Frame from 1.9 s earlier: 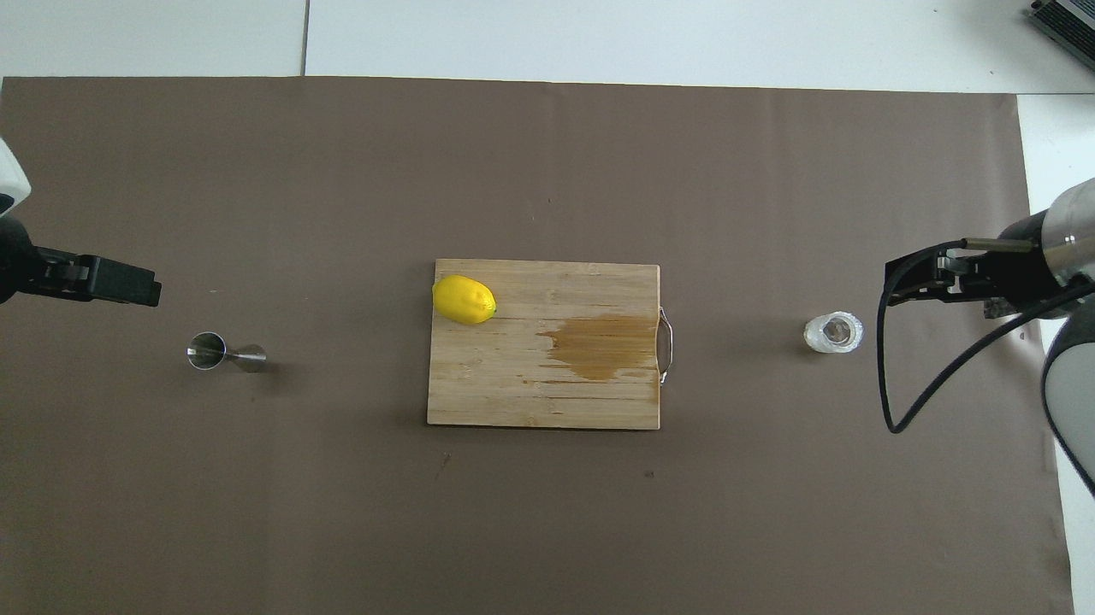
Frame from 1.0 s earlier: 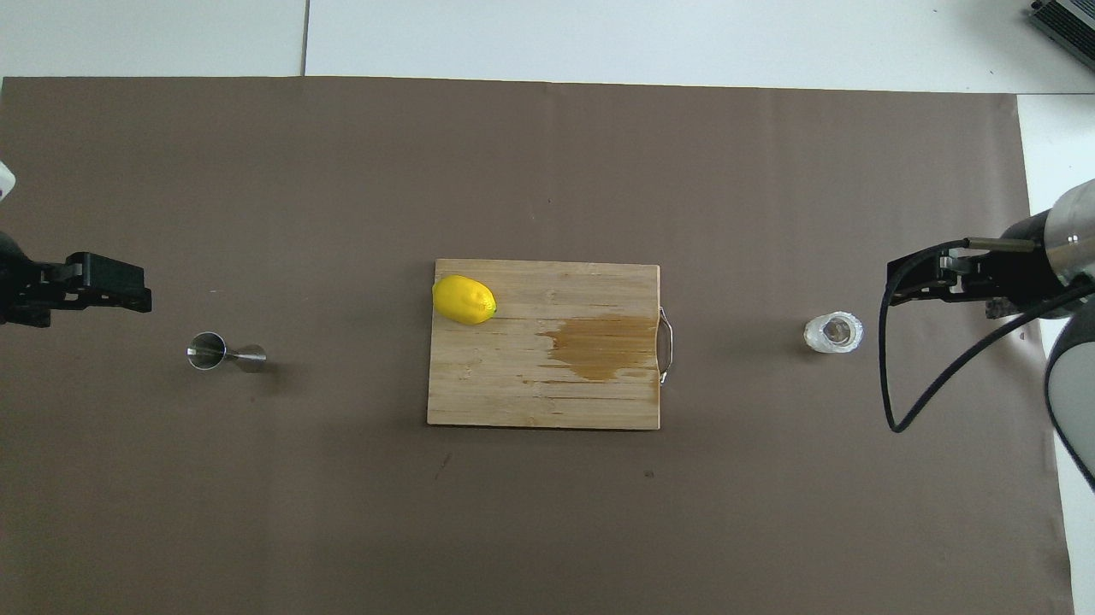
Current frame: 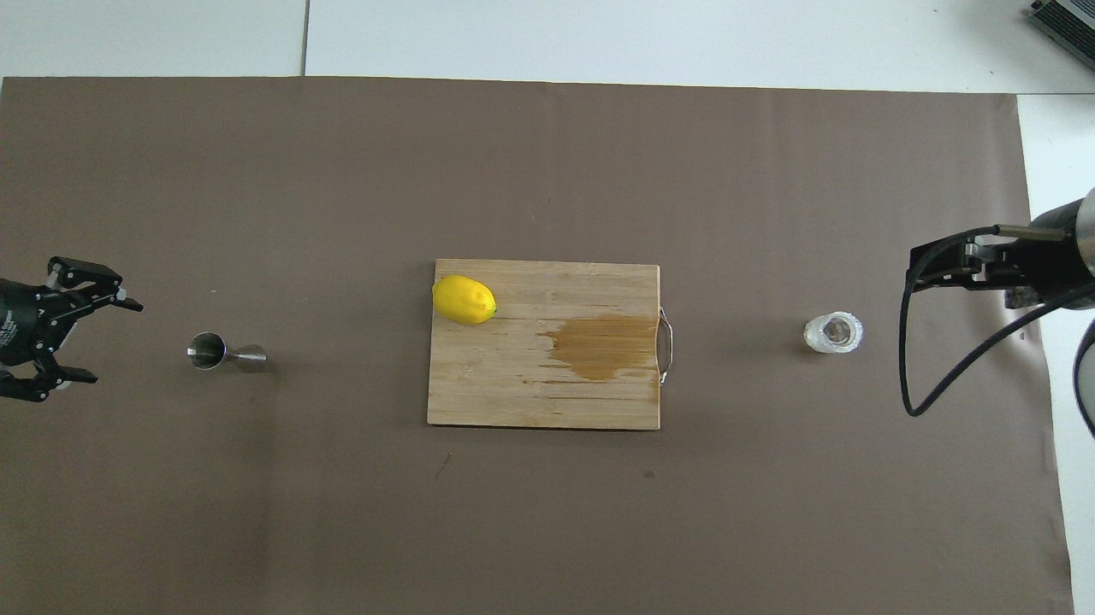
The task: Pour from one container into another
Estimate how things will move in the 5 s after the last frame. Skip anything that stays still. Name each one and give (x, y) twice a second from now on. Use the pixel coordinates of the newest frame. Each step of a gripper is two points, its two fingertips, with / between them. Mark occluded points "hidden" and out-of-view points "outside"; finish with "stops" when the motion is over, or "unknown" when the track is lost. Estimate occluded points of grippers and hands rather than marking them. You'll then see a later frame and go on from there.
steel jigger: (226, 354) (226, 354) (226, 354) (226, 354) (226, 354) (226, 354) (226, 354) (226, 354) (226, 354) (223, 351) (243, 330)
robot's left gripper: (130, 306)/(86, 372) (176, 308)/(151, 374) (206, 303)/(189, 368) (224, 305)/(207, 369) (226, 308)/(209, 371) (228, 313)/(212, 372) (230, 320)/(215, 373) (231, 324)/(218, 370) (232, 332)/(223, 364) (230, 336)/(223, 360) (254, 314)/(246, 340)

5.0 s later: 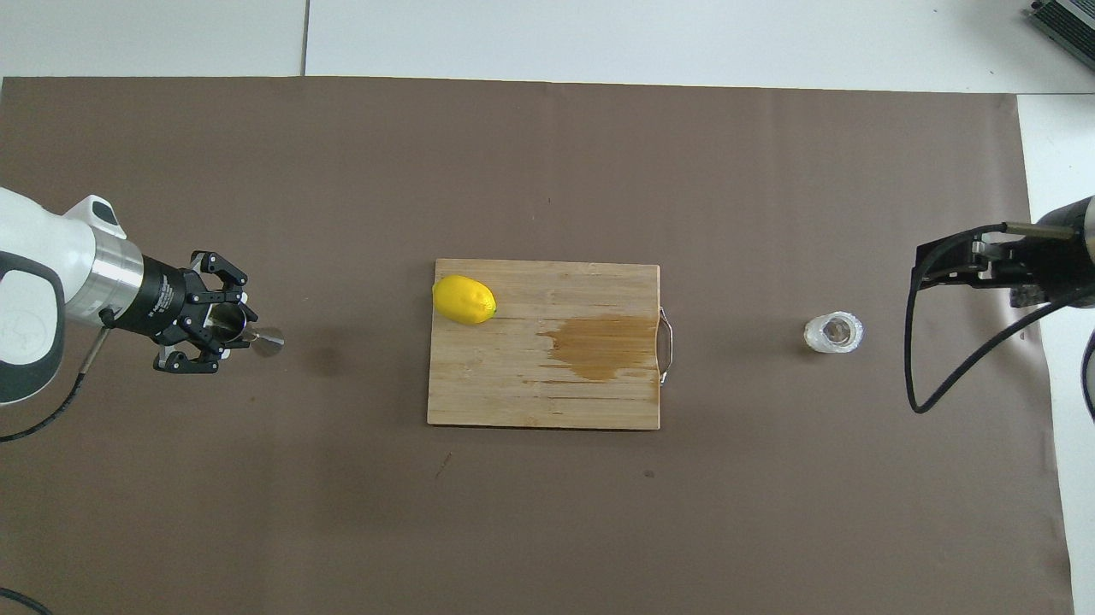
steel jigger: (243, 330) (353, 308) hidden hidden hidden hidden hidden hidden (624, 367) stops
robot's left gripper: (254, 315)/(246, 340) (360, 288)/(355, 315) (486, 298)/(484, 326) (576, 307)/(577, 334) (620, 319)/(621, 345) (623, 344)/(624, 368) (625, 345)/(626, 369) (624, 342)/(625, 375) (620, 325)/(622, 389) (608, 336)/(607, 400) (550, 298)/(543, 369)
robot's right gripper: (1013, 294)/(918, 279) (1013, 294)/(918, 279) (1013, 294)/(918, 279) (1013, 295)/(918, 279) (1012, 293)/(917, 282) (1008, 293)/(913, 283) (1003, 293)/(909, 283) (1003, 292)/(908, 285) (1003, 289)/(909, 289) (973, 292)/(893, 321) (939, 285)/(892, 345)

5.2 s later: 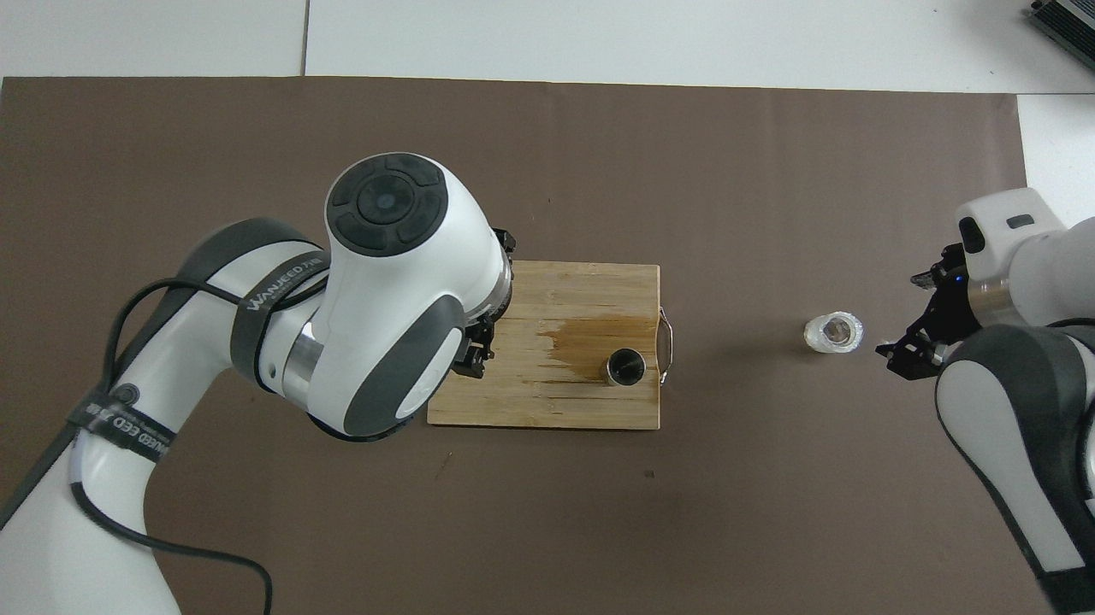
small clear glass: (833, 333) (833, 333) (833, 333) (833, 333) (833, 333) (833, 333) (833, 333) (831, 330) (820, 319) (789, 312) (754, 314)
robot's left gripper: (505, 275)/(489, 347) (399, 230)/(362, 295) (281, 212)/(218, 263) (207, 223)/(127, 247) (134, 257)/(44, 264) (130, 261)/(37, 267) (170, 272)/(79, 271) (162, 285)/(72, 280) (157, 296)/(61, 291) stops
robot's right gripper: (920, 284)/(887, 348) (880, 278)/(870, 340) (859, 309)/(853, 367) (855, 308)/(849, 367) (838, 306)/(833, 364) (836, 307)/(832, 365) (829, 316)/(826, 357) (827, 319)/(824, 349) (818, 305)/(816, 337) (783, 296)/(782, 329) (745, 295)/(744, 329)

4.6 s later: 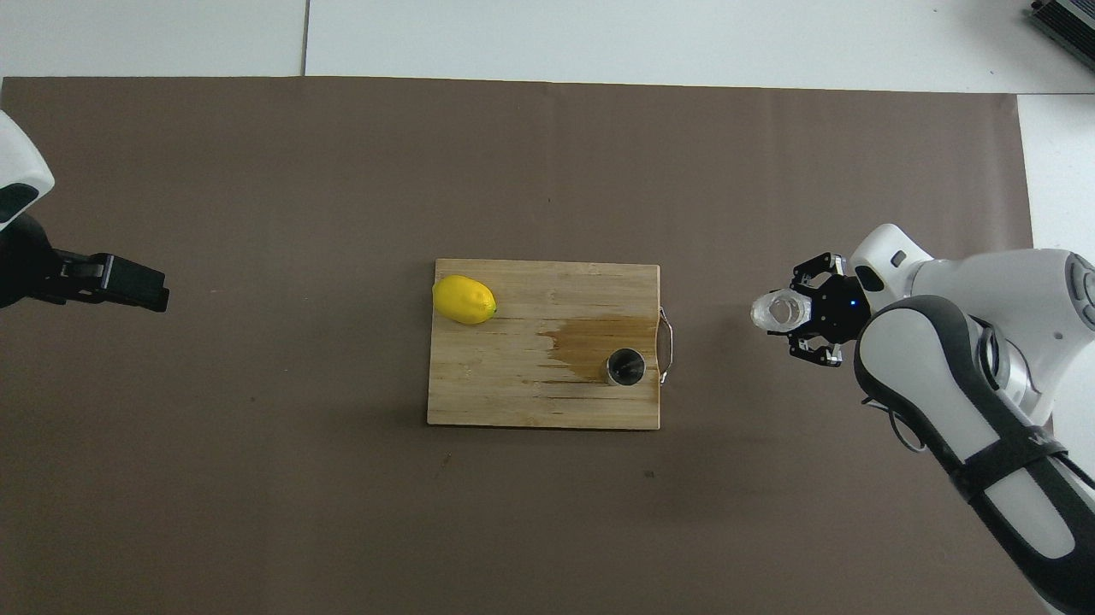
small clear glass: (780, 311) (746, 314) (712, 318) (696, 326) (680, 334) (671, 338) hidden (678, 331) stops
robot's right gripper: (775, 296)/(773, 329) (736, 295)/(734, 329) (711, 302)/(710, 337) (702, 310)/(704, 346) (685, 316)/(688, 353) (678, 313)/(682, 350) (671, 315)/(679, 351) (668, 313)/(681, 348) stops

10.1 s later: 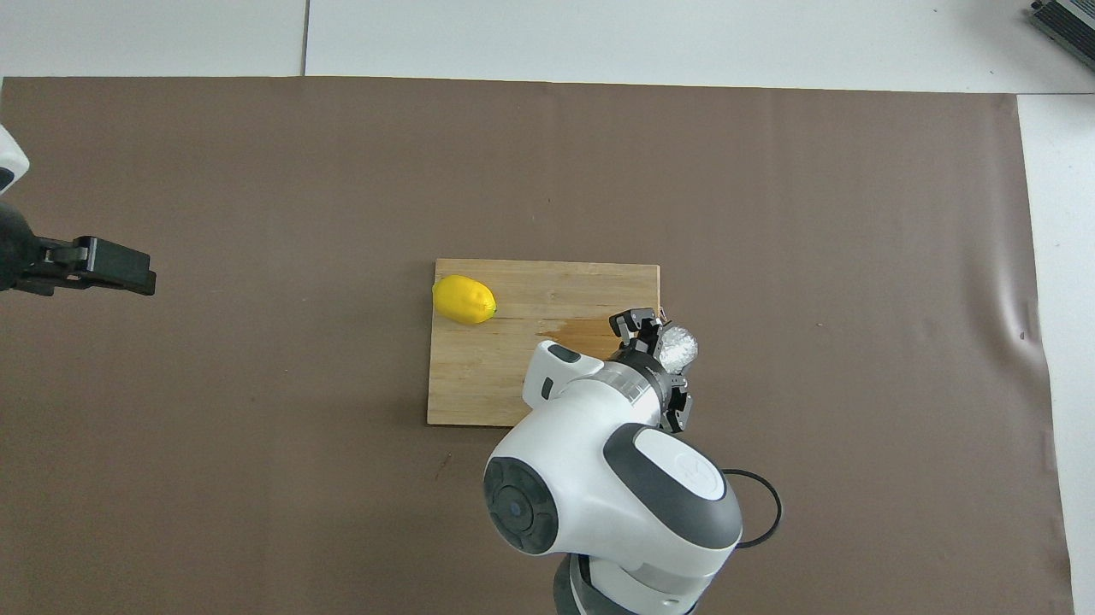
small clear glass: (674, 350) (690, 347) hidden hidden hidden hidden hidden (726, 325) (760, 320) (778, 326) (778, 328)
robot's right gripper: (668, 326)/(683, 361) (678, 322)/(692, 357) (694, 329)/(706, 366) (685, 320)/(696, 356) (668, 325)/(678, 361) (669, 326)/(678, 362) (688, 318)/(696, 354) (722, 305)/(731, 341) (769, 296)/(779, 331) (773, 311)/(781, 344) (769, 311)/(776, 343)

